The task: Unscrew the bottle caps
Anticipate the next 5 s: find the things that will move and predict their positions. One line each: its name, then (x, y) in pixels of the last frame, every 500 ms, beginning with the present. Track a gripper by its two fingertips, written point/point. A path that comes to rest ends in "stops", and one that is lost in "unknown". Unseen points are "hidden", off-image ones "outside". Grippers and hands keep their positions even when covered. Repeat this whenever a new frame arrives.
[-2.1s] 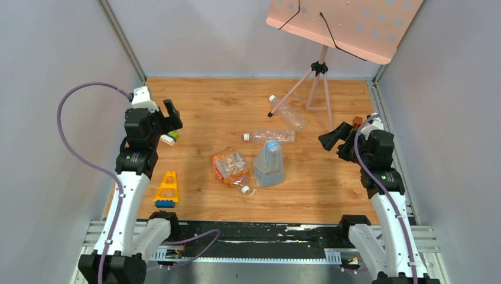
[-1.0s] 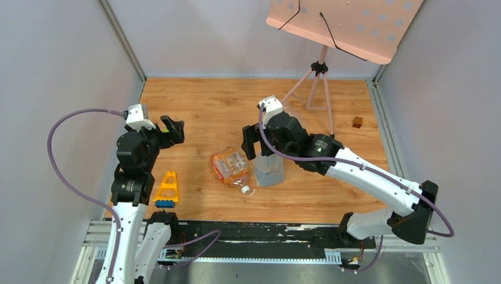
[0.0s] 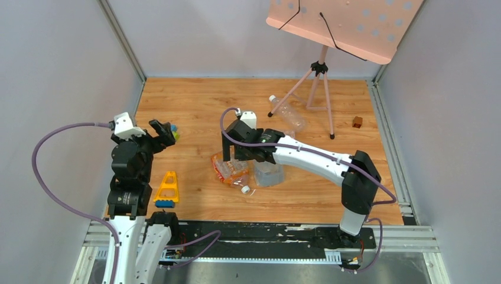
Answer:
large clear jug with blue cap: (269, 165) (270, 164) (271, 164) (272, 164) (275, 164) (283, 163) (296, 165) (310, 166) (334, 170) (361, 178) (369, 183)
robot's left gripper: (144, 131)/(167, 122) (144, 132)/(167, 123) (146, 132)/(170, 123) (146, 133)/(169, 124) (148, 133)/(171, 124) (150, 133)/(172, 124) (152, 132)/(174, 124) (154, 132)/(176, 124) (155, 132)/(177, 124) (157, 131)/(179, 123) (160, 130)/(182, 123)
robot's right gripper: (227, 154)/(252, 153) (234, 160)/(258, 158) (235, 162)/(259, 160) (232, 166)/(255, 165) (234, 171)/(257, 171) (241, 167)/(264, 171) (253, 164)/(275, 170) (267, 163)/(288, 170) (291, 163)/(313, 172) (319, 163)/(339, 175) (325, 159)/(343, 175)

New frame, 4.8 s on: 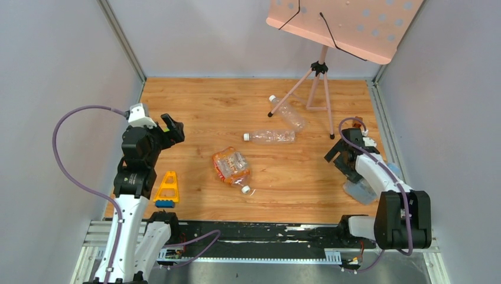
orange-labelled bottle with white cap: (233, 168) (233, 168) (233, 168) (233, 168) (231, 169) (230, 172) (234, 175) (240, 184) (242, 192) (243, 192) (240, 186)
robot's left gripper: (159, 130)/(181, 123) (161, 132)/(183, 126) (186, 157)/(203, 152) (196, 170)/(210, 166) (198, 168)/(212, 165) (196, 166)/(210, 163) (201, 161)/(213, 162) (217, 166)/(226, 173) (234, 174)/(242, 185) (242, 182)/(245, 186) (235, 176)/(240, 180)
robot's right gripper: (329, 162)/(348, 177) (304, 151)/(321, 162) (257, 167)/(274, 172) (248, 169)/(262, 178) (237, 174)/(248, 181) (237, 177)/(243, 179) (248, 172)/(254, 168) (253, 179)/(254, 169) (254, 182)/(253, 173) (254, 181)/(254, 172) (247, 172)/(259, 158)

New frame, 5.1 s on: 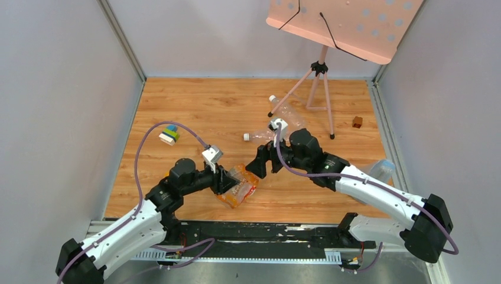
robot's left gripper: (235, 176)/(239, 181) (234, 175)/(239, 180) (232, 173)/(241, 182) (242, 177)/(251, 185) (241, 176)/(247, 182) (243, 175)/(250, 184) (244, 176)/(249, 182) (243, 172)/(247, 179) (246, 178)/(249, 186) stops
robot's right gripper: (247, 167)/(261, 156) (253, 157)/(260, 159) (253, 160)/(257, 161) (254, 161)/(259, 162) (257, 163)/(261, 164) (257, 164)/(261, 165) (257, 164)/(263, 165) (270, 165)/(281, 164) (265, 177)/(271, 177) (263, 178)/(267, 178) (263, 178)/(266, 177)

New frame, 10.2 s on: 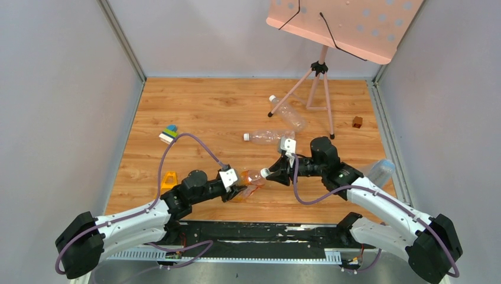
robot's right gripper: (266, 177)/(267, 171) (263, 176)/(269, 170) (262, 176)/(267, 174) (261, 176)/(264, 175) (261, 181)/(262, 175) (263, 188)/(266, 174) (259, 176)/(266, 174) (261, 179)/(266, 178) (259, 178)/(263, 174) (262, 184)/(262, 176) (260, 175)/(267, 165)

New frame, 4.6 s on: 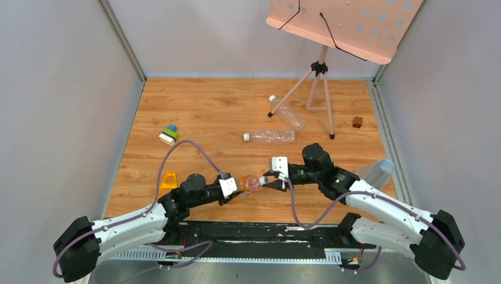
robot's right gripper: (262, 184)/(262, 176) (261, 175)/(268, 167) (260, 177)/(266, 175) (260, 178)/(264, 176) (259, 178)/(262, 174) (262, 181)/(264, 175) (263, 179)/(272, 164) (263, 173)/(276, 167) (263, 174)/(275, 171) (262, 177)/(270, 175) (261, 177)/(265, 175)

